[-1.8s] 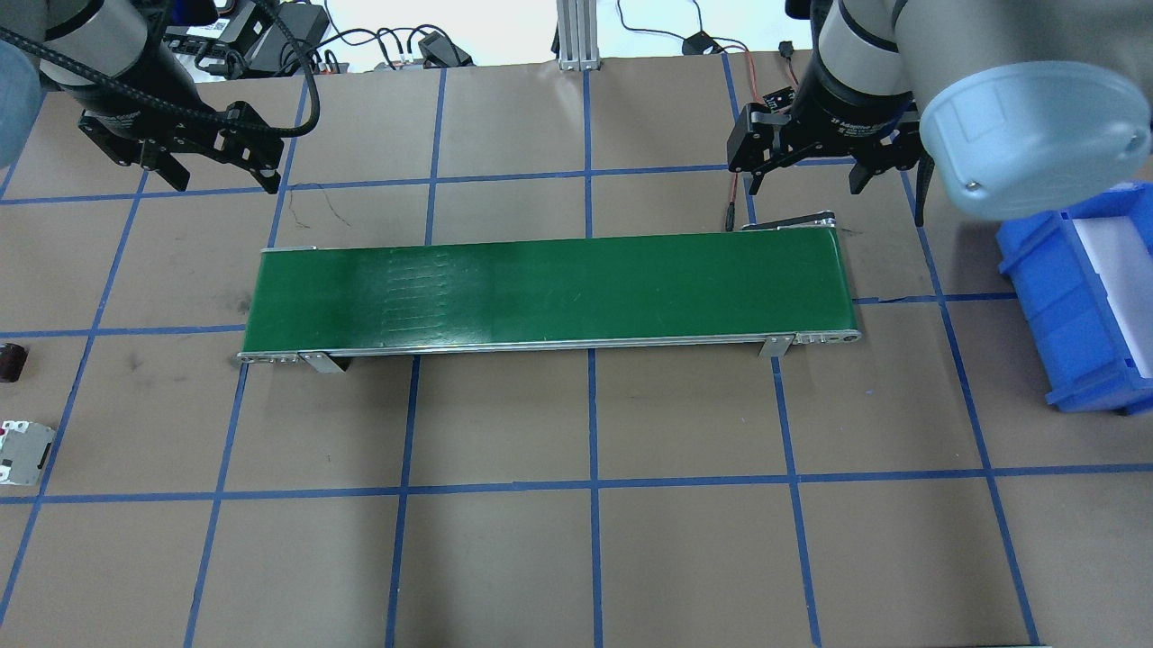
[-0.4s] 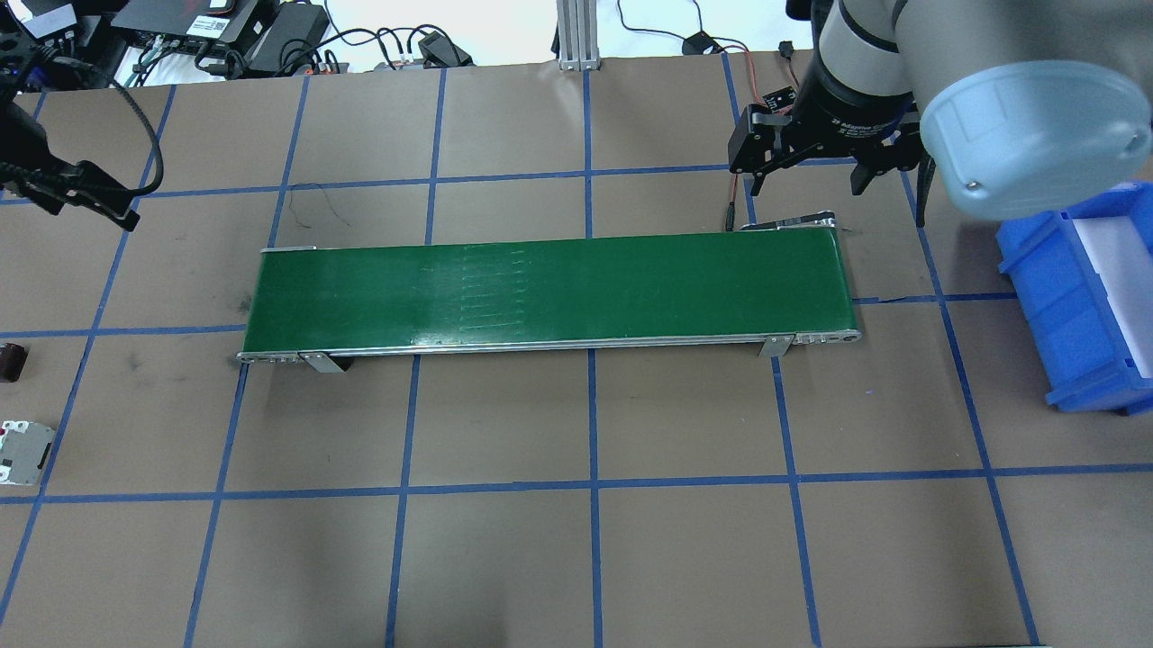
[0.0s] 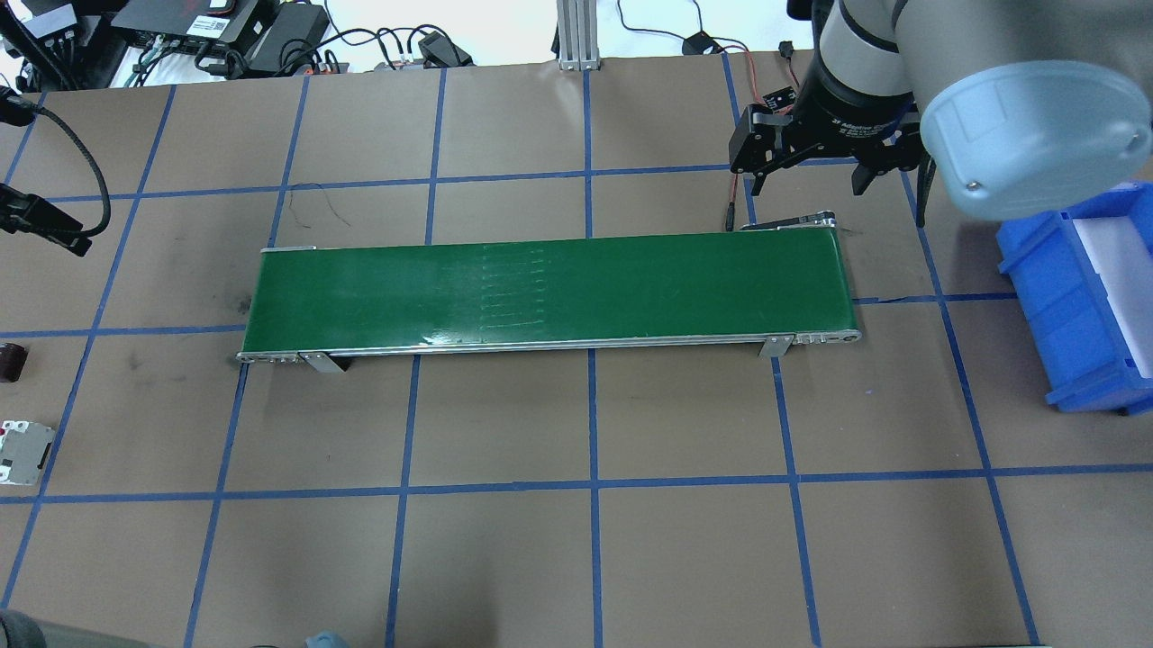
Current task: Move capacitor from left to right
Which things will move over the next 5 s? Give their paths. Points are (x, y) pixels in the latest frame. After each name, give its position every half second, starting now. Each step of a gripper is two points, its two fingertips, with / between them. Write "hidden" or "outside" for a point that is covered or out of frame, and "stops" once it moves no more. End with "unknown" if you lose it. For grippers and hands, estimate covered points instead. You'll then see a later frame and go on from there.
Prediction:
robot's left gripper: (16, 225)/(82, 245) (2, 271)/(59, 295) outside/(29, 309) outside/(16, 317) outside/(18, 330) outside/(18, 351) outside/(23, 372) outside/(26, 381) outside/(23, 381) outside/(12, 376) outside/(2, 376)

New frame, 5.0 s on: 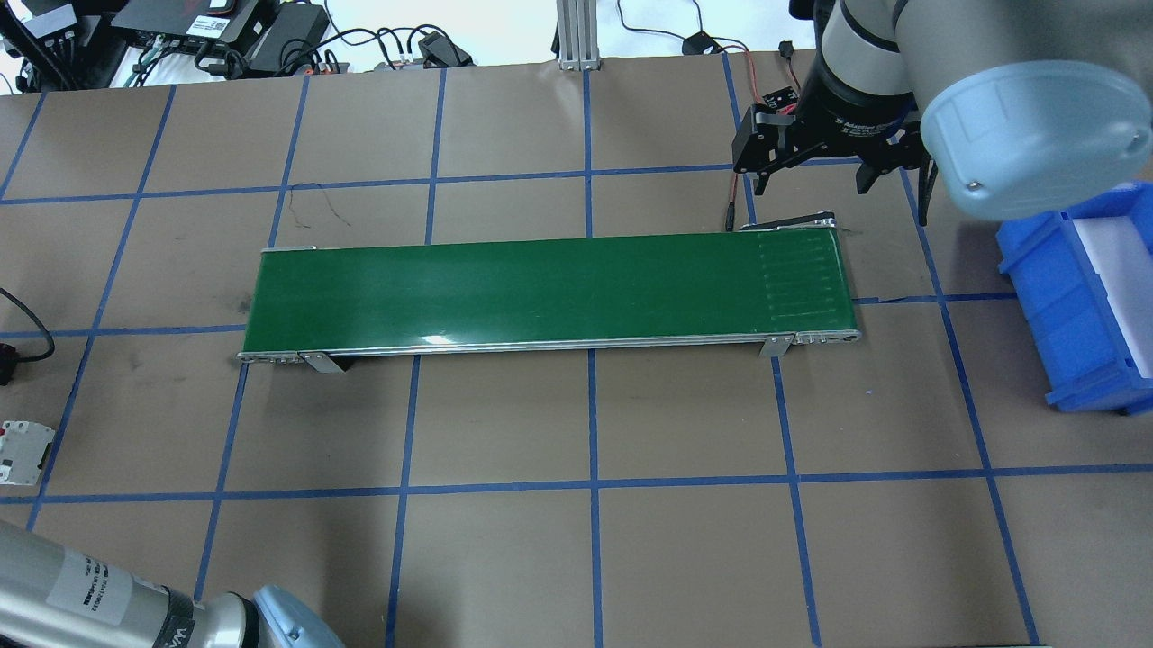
dark brown cylindrical capacitor: (4, 364) hidden hidden hidden (227, 246) (303, 250) (327, 257) (345, 264) (352, 269) (354, 281) (358, 291)
robot's left gripper: outside/(2, 376) outside outside (71, 274)/(98, 276) (215, 245)/(241, 251) (286, 252)/(311, 257) (315, 261)/(341, 260) (336, 269)/(361, 265) (341, 272)/(365, 268) (344, 288)/(368, 284) (345, 300)/(369, 297)

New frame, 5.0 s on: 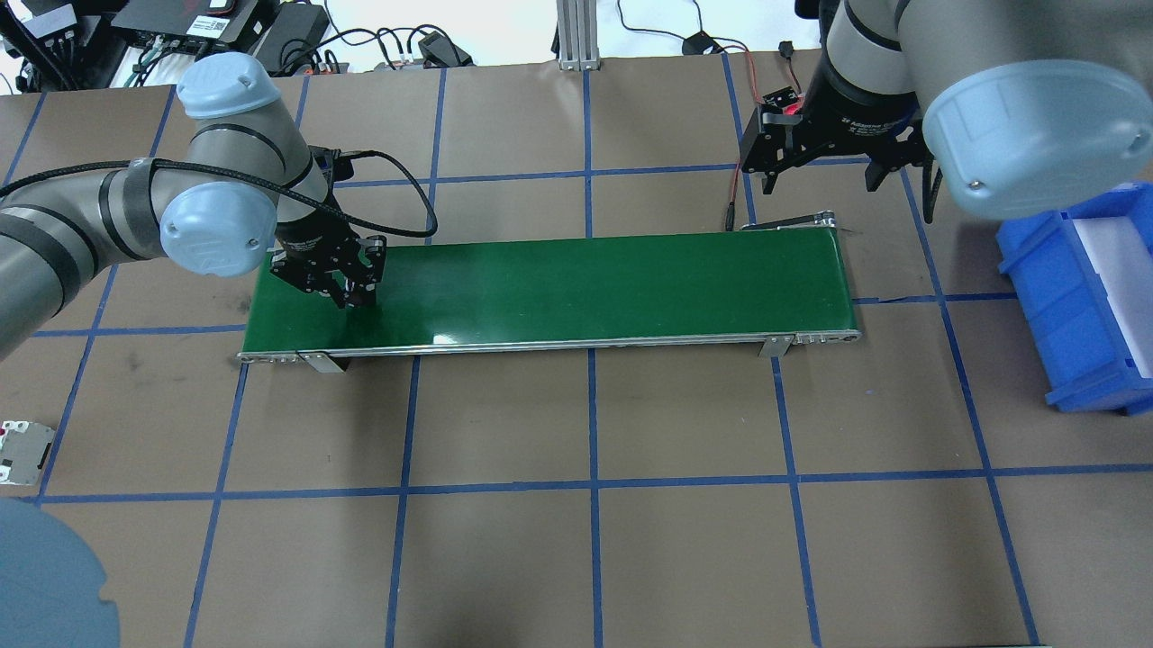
dark brown cylindrical capacitor: (358, 292) (383, 290) (441, 281) (471, 279) (501, 277) (530, 276) (559, 274) (589, 273) (617, 272) (645, 272) (677, 271)
robot's left gripper: (345, 301)/(369, 297) (326, 294)/(380, 285) (280, 193)/(354, 175) (250, 159)/(328, 148) (223, 147)/(305, 142) (220, 146)/(303, 140) (223, 146)/(306, 141) (223, 147)/(306, 143) (224, 146)/(306, 144) (224, 147)/(306, 146) (218, 179)/(302, 176)
robot's right gripper: (770, 185)/(865, 183) (771, 185)/(866, 183) (771, 184)/(866, 181) (791, 188)/(882, 178) (781, 210)/(865, 202) (754, 231)/(832, 226) (721, 234)/(793, 236) (713, 239)/(781, 241) (709, 236)/(776, 240) (700, 242)/(765, 248) (694, 243)/(757, 249)

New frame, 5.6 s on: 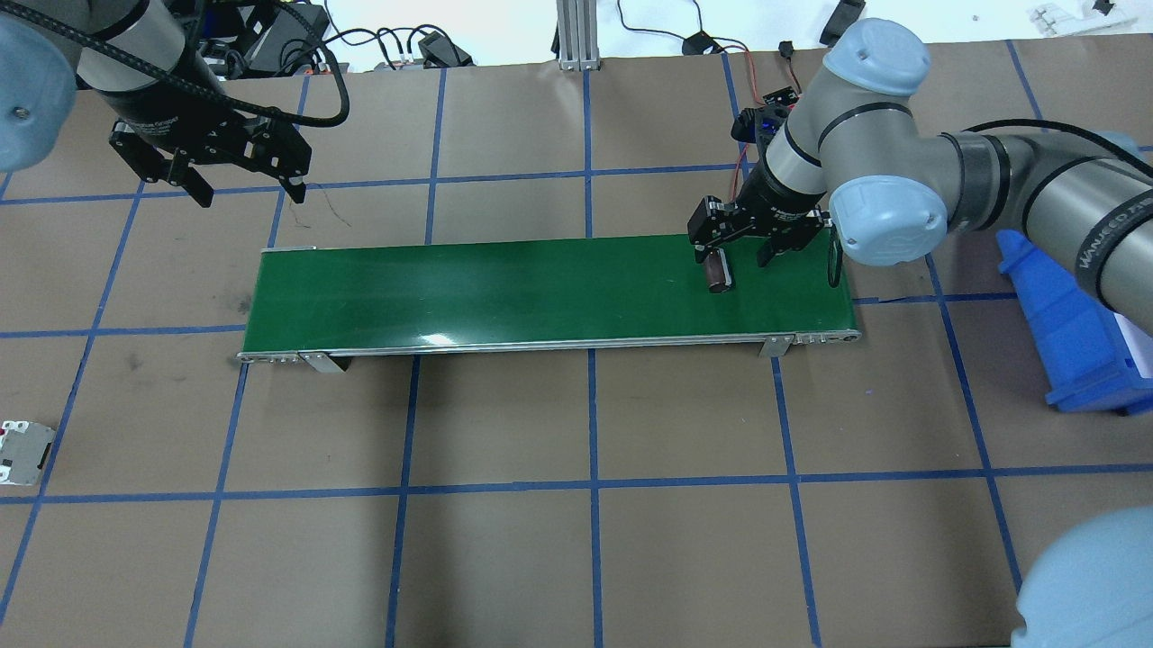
dark brown cylindrical capacitor: (717, 270) (732, 270) (748, 268) (833, 227) (948, 198) hidden hidden hidden (1114, 293) (1105, 293) (1104, 293)
robot's right gripper: (700, 254)/(760, 258) (715, 272)/(764, 274) (739, 275)/(762, 274) (809, 227)/(834, 225) (1011, 201)/(1042, 194) outside outside (1132, 309)/outside (1097, 303)/(1119, 303) (1096, 262)/(1140, 260) outside

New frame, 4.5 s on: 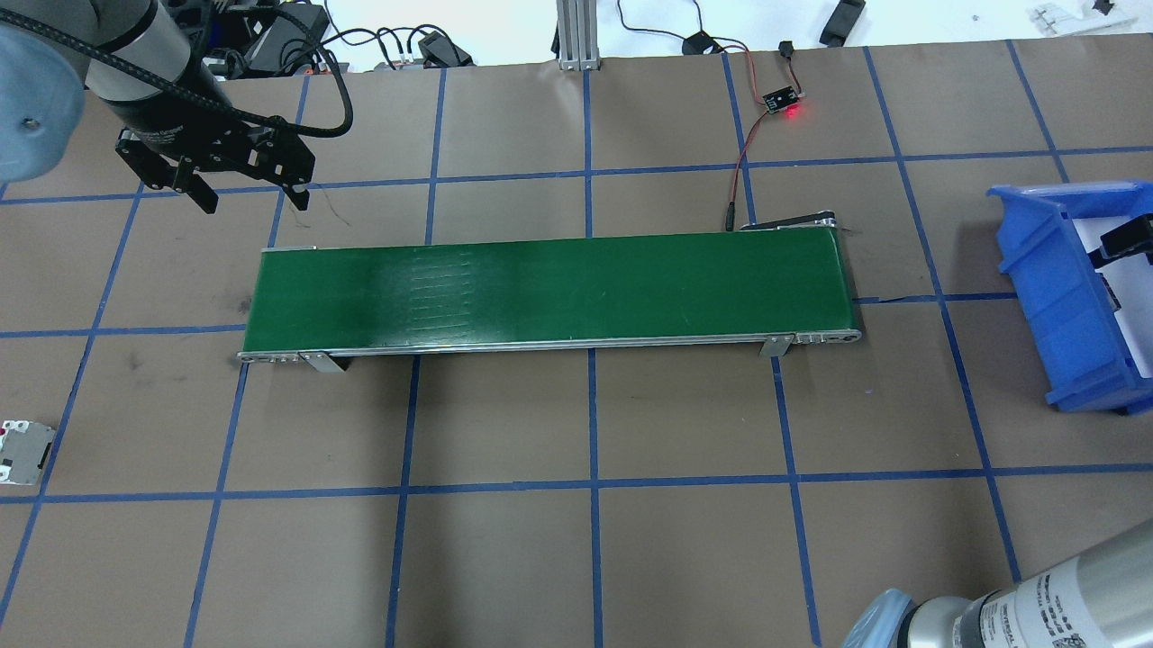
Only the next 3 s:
robot's right gripper: (1098, 260)/(1145, 257) outside outside (1012, 164)/(1106, 164) (853, 173)/(946, 173) (793, 190)/(884, 189) (788, 193)/(880, 191)

